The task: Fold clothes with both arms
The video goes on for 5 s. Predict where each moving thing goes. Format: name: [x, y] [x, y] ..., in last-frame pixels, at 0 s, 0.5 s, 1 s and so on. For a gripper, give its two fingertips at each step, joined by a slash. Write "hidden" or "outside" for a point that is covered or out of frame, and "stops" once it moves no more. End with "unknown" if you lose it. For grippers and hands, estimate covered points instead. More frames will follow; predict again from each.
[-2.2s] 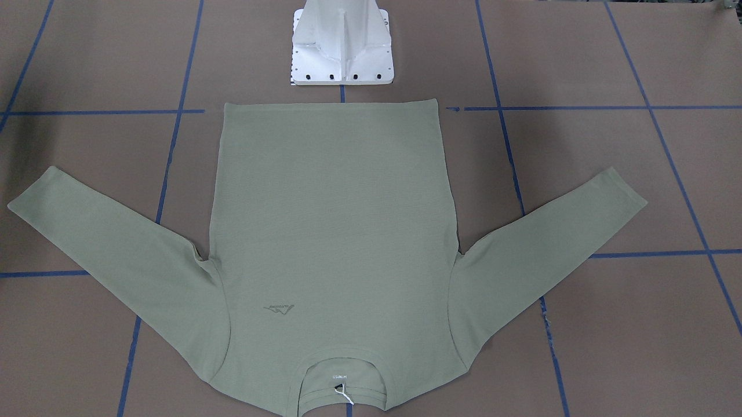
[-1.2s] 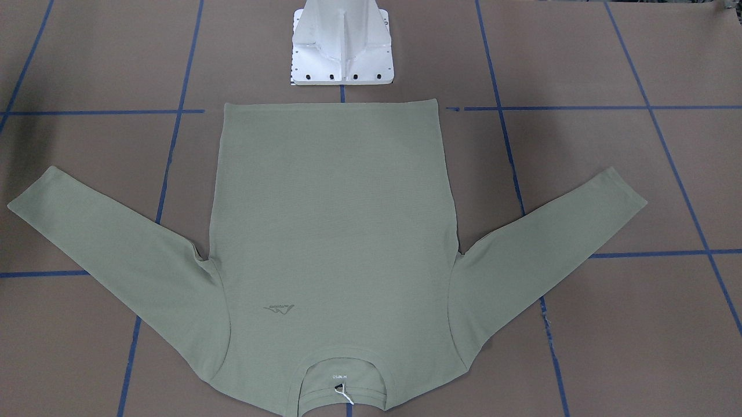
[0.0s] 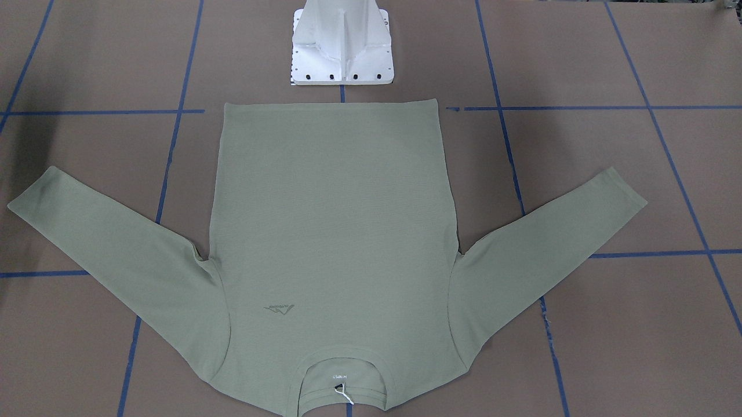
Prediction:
green long-sleeved shirt: [334, 256] [334, 256] [334, 256] [334, 256] [335, 256] [342, 257] [349, 258] [355, 258] [363, 256] [369, 255] [369, 255]
robot's right gripper: outside [14, 210]/outside [26, 208]/outside [30, 207]/outside [21, 208]/[13, 207] [23, 207]/[22, 207] [86, 212]/[85, 211] [247, 224]/[246, 224] [403, 197]/[401, 197] [460, 204]/[459, 204] [461, 219]/[459, 219]

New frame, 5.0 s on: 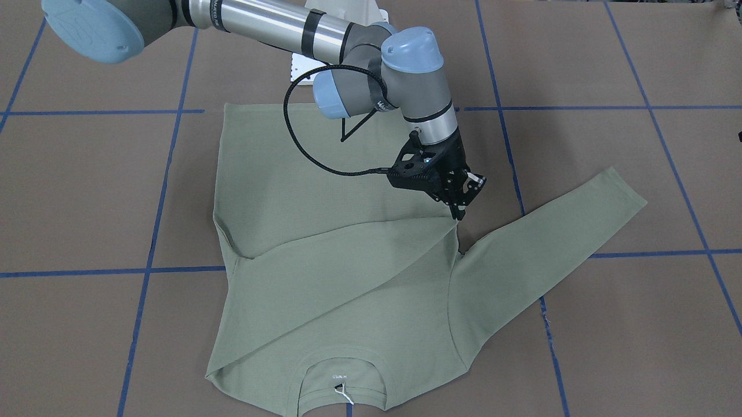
robot's left gripper: outside/[741, 140] outside/[739, 138] outside/[736, 133] outside/[737, 134] outside/[730, 134] outside/[728, 142] outside/[702, 166] [706, 192]/[670, 182] [675, 194]/[643, 187] [661, 204]/[632, 197] [653, 207]/[632, 201]
robot's right gripper: [461, 218]/[459, 218] [476, 222]/[454, 219] [482, 221]/[439, 215] [454, 216]/[414, 211] [421, 221]/[382, 215] [355, 240]/[319, 231] [236, 271]/[198, 262] [158, 261]/[120, 255] [141, 249]/[104, 244] stops

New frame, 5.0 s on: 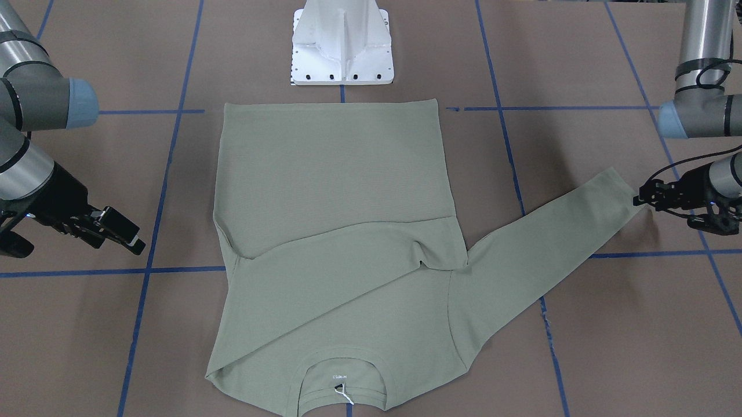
green long-sleeved shirt: [369, 255] [369, 255] [368, 255] [363, 257] [357, 258] [346, 258] [340, 257] stops
robot's left gripper: [654, 207]/[632, 201] [644, 205]/[629, 201] [633, 203]/[632, 203] [603, 193]/[603, 193] [513, 201]/[512, 201] [350, 219]/[349, 219] [243, 226]/[241, 226] [218, 219]/[211, 217] [247, 201]/[207, 195] [346, 173]/[313, 167] [406, 159]/[375, 154]
robot's right gripper: [141, 250]/[104, 245] [143, 251]/[105, 246] [143, 252]/[105, 247] [133, 252]/[96, 246] [97, 239]/[61, 232] [84, 236]/[48, 228] [78, 236]/[43, 227] [73, 234]/[39, 225] [93, 224]/[58, 216] [169, 199]/[136, 190] [217, 162]/[189, 151]

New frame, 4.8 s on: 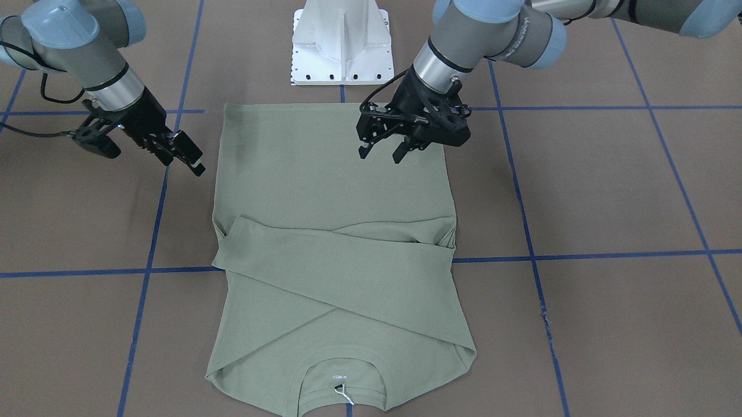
robot's left gripper: [392, 162]/[360, 157] [418, 158]/[387, 152] [420, 157]/[389, 151] [419, 153]/[387, 146] [420, 152]/[388, 146] [435, 132]/[405, 127] [432, 110]/[405, 108] [439, 98]/[406, 100] [443, 99]/[413, 104] [439, 96]/[412, 102] [435, 95]/[414, 101]
robot's right gripper: [201, 174]/[172, 165] [240, 138]/[215, 125] [239, 122]/[217, 108] [237, 117]/[220, 104] [232, 110]/[231, 109] stops

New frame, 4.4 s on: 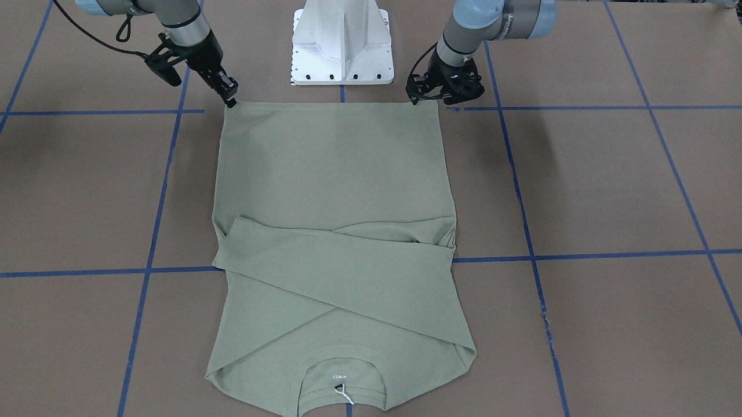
green long-sleeved shirt: [339, 257] [339, 257] [339, 257] [339, 257] [339, 246] [339, 233] [340, 237] [341, 259] [342, 272] [343, 278] [343, 284]
robot's left gripper: [440, 96]/[412, 103] [435, 95]/[413, 100] [437, 99]/[416, 104] [435, 102]/[422, 105] [427, 98]/[427, 98] [428, 62]/[427, 63] [431, 46]/[431, 46] [441, 99]/[440, 99] [467, 172]/[467, 173] [467, 228]/[466, 228] [471, 278]/[470, 278]
robot's right gripper: [233, 106]/[232, 106] [232, 107]/[232, 106] [232, 107]/[231, 107] [232, 108]/[231, 107] [232, 107]/[231, 106] [231, 84]/[231, 83] [220, 70]/[220, 69] [216, 116]/[215, 115] [210, 191]/[209, 190] [204, 265]/[203, 265] [207, 309]/[206, 308]

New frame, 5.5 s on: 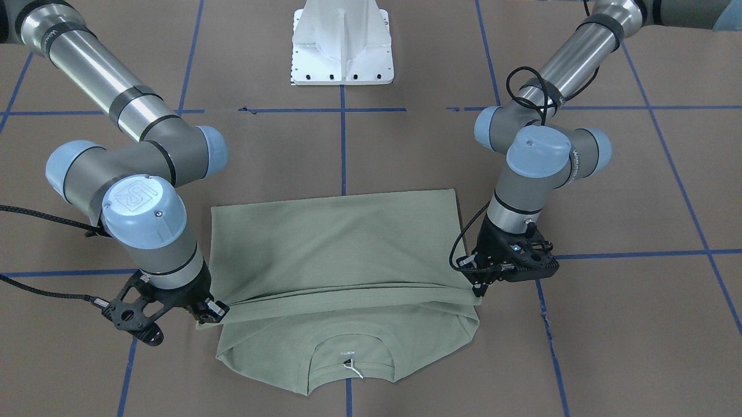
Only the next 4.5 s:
green long-sleeved shirt: [343, 286] [343, 287] [343, 287] [343, 287] [343, 287] [343, 287] [343, 287] [343, 287] [343, 287] [323, 263]
robot's left gripper: [477, 294]/[476, 294] [485, 299]/[485, 299] [489, 300]/[489, 300] [492, 301]/[488, 301] [505, 304]/[493, 307] [505, 303]/[493, 305] [504, 301]/[492, 304] [504, 299]/[492, 301] [512, 293]/[501, 295] [494, 273]/[482, 274]
robot's right gripper: [204, 318]/[203, 317] [205, 324]/[204, 323] [208, 329]/[207, 329] [210, 333]/[206, 331] [228, 324]/[203, 308] [230, 250]/[208, 234] [229, 228]/[209, 210] [227, 228]/[209, 211] [219, 220]/[217, 219] [215, 172]/[214, 171]

